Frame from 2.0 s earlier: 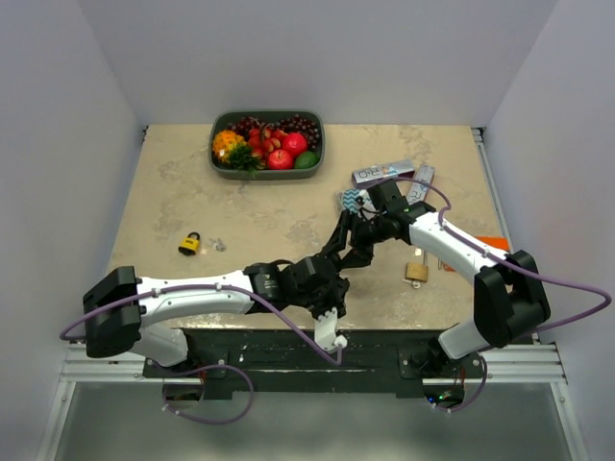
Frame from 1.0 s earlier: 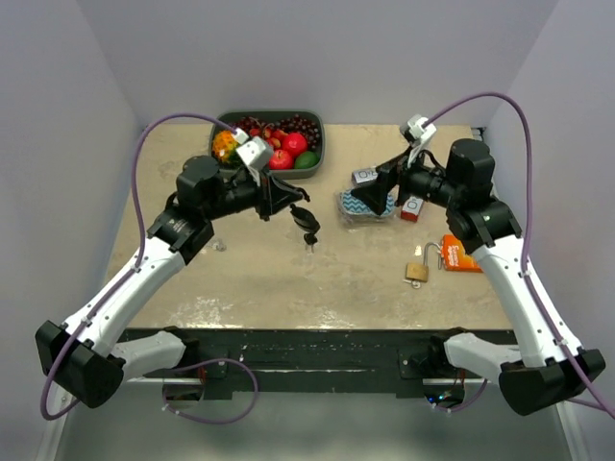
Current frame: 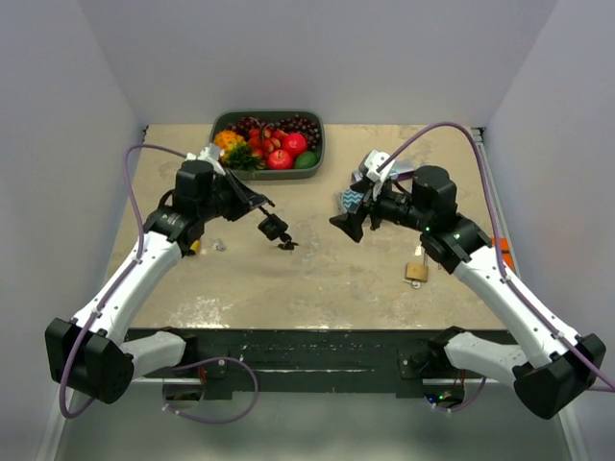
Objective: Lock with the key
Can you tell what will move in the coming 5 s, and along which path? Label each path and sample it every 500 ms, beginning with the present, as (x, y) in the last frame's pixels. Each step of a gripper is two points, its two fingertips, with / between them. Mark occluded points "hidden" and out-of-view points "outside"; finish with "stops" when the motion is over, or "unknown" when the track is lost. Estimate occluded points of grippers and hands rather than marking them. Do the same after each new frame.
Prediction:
black padlock: (271, 224) (281, 222) (283, 220) (289, 221) (296, 236) (303, 249) (302, 248) (303, 239) (307, 233) stops
bunch of black-headed keys: (286, 243) (297, 241) (300, 246) (313, 249) (325, 264) (329, 274) hidden (332, 243) hidden (337, 249) hidden
robot's left gripper: (264, 199)/(265, 199) (269, 200)/(270, 200) (272, 200)/(272, 199) (269, 203)/(273, 198) (249, 199)/(270, 218) (288, 233)/(286, 258) (292, 244)/(291, 247) (287, 231)/(287, 234) (294, 228)/(293, 231) stops
robot's right gripper: (329, 219)/(349, 188) (293, 238)/(308, 204) (278, 234)/(287, 212) (281, 226)/(284, 217) (302, 245)/(303, 235) (303, 263)/(303, 254) (302, 263)/(302, 254) (316, 260)/(322, 220) (310, 259)/(312, 225) (306, 246)/(306, 231) (303, 247)/(302, 234)

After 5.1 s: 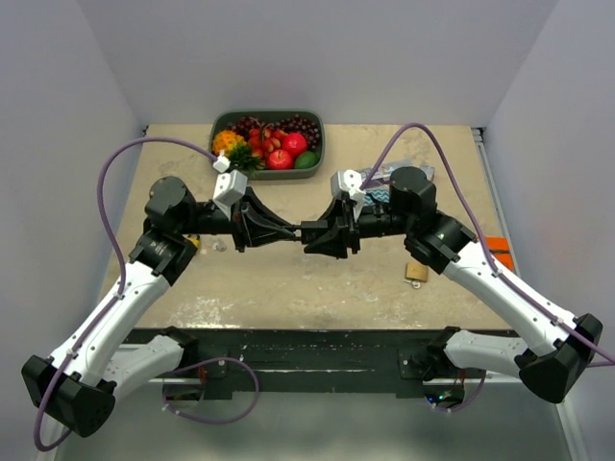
black padlock: (308, 231) (303, 240) (303, 240) (304, 241) (307, 240) (310, 240) (312, 241) (310, 248) (310, 244) (306, 242) (303, 235)
robot's left gripper: (296, 230)/(296, 233) (292, 221)/(292, 238) (286, 230)/(286, 249) (286, 241)/(285, 247) (288, 245)/(288, 247) (300, 248)/(300, 250) (305, 250)/(305, 252) (303, 259)/(302, 260) (308, 254)/(307, 256) (310, 243)/(310, 245) (280, 213)/(283, 235)
robot's right gripper: (302, 249)/(302, 236) (302, 255)/(301, 243) (302, 255)/(302, 244) (303, 256)/(303, 244) (304, 256)/(304, 244) (307, 257)/(306, 245) (305, 261)/(305, 249) (303, 268)/(301, 257) (302, 265)/(302, 253) (305, 255)/(307, 243) (303, 251)/(305, 240)

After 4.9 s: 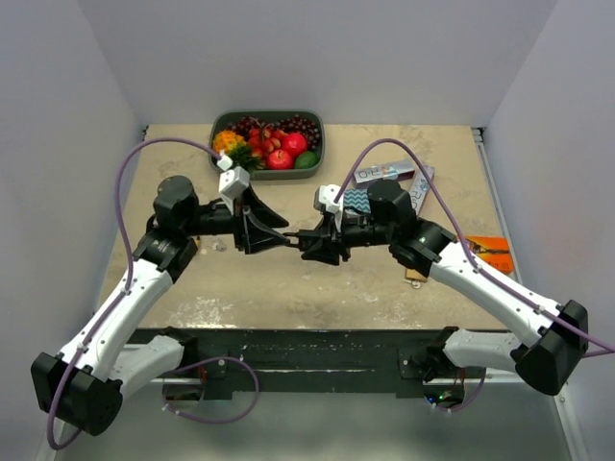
black padlock: (303, 240) (298, 223) (292, 214) (291, 215) (281, 241) (255, 241) (234, 224) hidden hidden (236, 228) (256, 198)
bunch of black-headed keys: hidden (325, 248) (311, 236) (311, 237) (303, 249) (273, 250) (248, 244) (248, 244) (248, 244) (249, 246) (272, 220)
robot's left gripper: (288, 223)/(290, 239) (274, 215)/(277, 216) (289, 211)/(289, 202) (295, 211)/(296, 204) (280, 199)/(280, 199) (261, 206)/(268, 204) (205, 193)/(228, 193) (172, 197)/(195, 188) (173, 201)/(194, 191) (179, 212)/(197, 196) (200, 224)/(212, 203)
robot's right gripper: (302, 254)/(303, 242) (299, 219)/(303, 207) (279, 220)/(285, 209) (277, 218)/(282, 206) (290, 236)/(298, 214) (294, 257)/(304, 225) (277, 250)/(291, 224) (226, 243)/(246, 222) (229, 237)/(246, 222) (231, 228)/(237, 222) (254, 203)/(261, 197)

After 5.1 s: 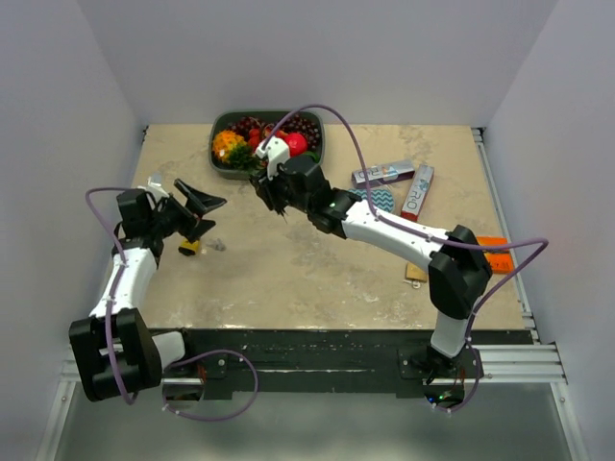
black padlock: (263, 187) (260, 197) (259, 201) (257, 203) (255, 203) (255, 204) (255, 205) (247, 196) (231, 216) (235, 236) (240, 244)
bunch of black-headed keys: (281, 210) (277, 220) (273, 225) (269, 227) (268, 225) (270, 225) (269, 226) (275, 231) (286, 237) stops
robot's left gripper: (213, 222)/(224, 200) (243, 212)/(245, 188) (257, 210)/(256, 188) (257, 207)/(256, 191) (255, 208)/(255, 193) (255, 210)/(255, 195) (255, 210)/(255, 195) (246, 196)/(247, 181) (223, 212)/(238, 206) (231, 246)/(248, 248) (232, 244)/(250, 245)
robot's right gripper: (258, 192)/(265, 186) (255, 199)/(262, 194) (252, 201)/(260, 196) (251, 202)/(258, 197) (263, 210)/(279, 197) (264, 214)/(278, 202) (267, 219)/(270, 217) (275, 227)/(278, 224) (286, 233)/(290, 230) stops

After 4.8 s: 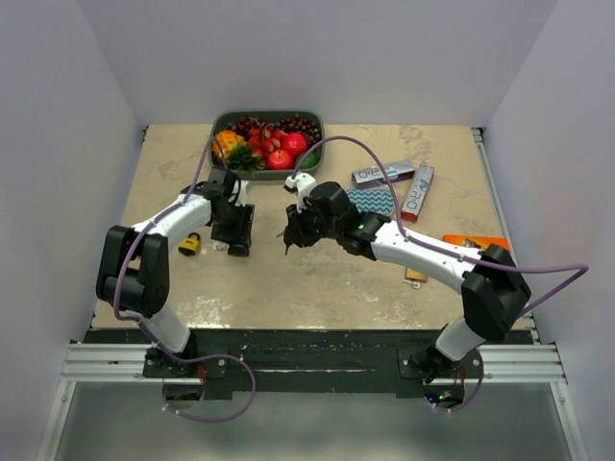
bunch of black-headed keys: (287, 238) (284, 239) (280, 241) (270, 244) (268, 247) (277, 247) stops
robot's left gripper: (232, 242)/(249, 244) (232, 244)/(250, 245) (224, 229)/(254, 229) (182, 194)/(211, 188) (188, 198)/(216, 192) (180, 176)/(211, 180) (186, 175)/(215, 180) (186, 175)/(214, 177) (187, 175)/(214, 173) stops
robot's right gripper: (287, 234)/(291, 231) (285, 236)/(289, 233) (283, 239)/(287, 236) (265, 240)/(269, 237) (264, 244)/(278, 234) (320, 211)/(344, 188) (399, 232)/(432, 220) (406, 244)/(438, 247) (404, 262)/(436, 268) (402, 266)/(433, 272) (405, 269)/(426, 273)

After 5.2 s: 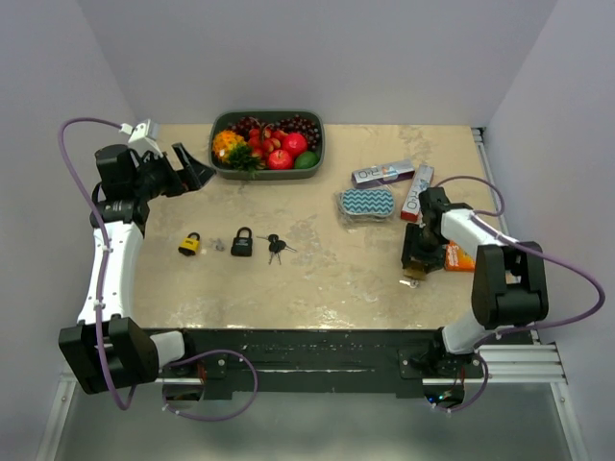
brass padlock with small key: (416, 266) (396, 253) (331, 257) (309, 273) (307, 274) (304, 256) (305, 238) (309, 241) (309, 240) (314, 245) (319, 255)
robot's left gripper: (189, 176)/(214, 170) (208, 187)/(230, 196) (261, 216)/(266, 245) (294, 236)/(291, 267) (295, 267)/(295, 269) (289, 248)/(289, 249) (287, 236)/(287, 237) (294, 238)/(294, 240) (296, 239)/(296, 240) (303, 245)/(302, 247) (313, 257)/(312, 258)
robot's right gripper: (406, 266)/(426, 270) (384, 252)/(401, 254) (329, 272)/(337, 258) (314, 295)/(317, 276) (314, 296)/(315, 277) (311, 279)/(319, 247) (324, 264)/(330, 230) (317, 260)/(317, 240) (315, 254)/(315, 248) (317, 260)/(317, 254) (322, 272)/(322, 266)

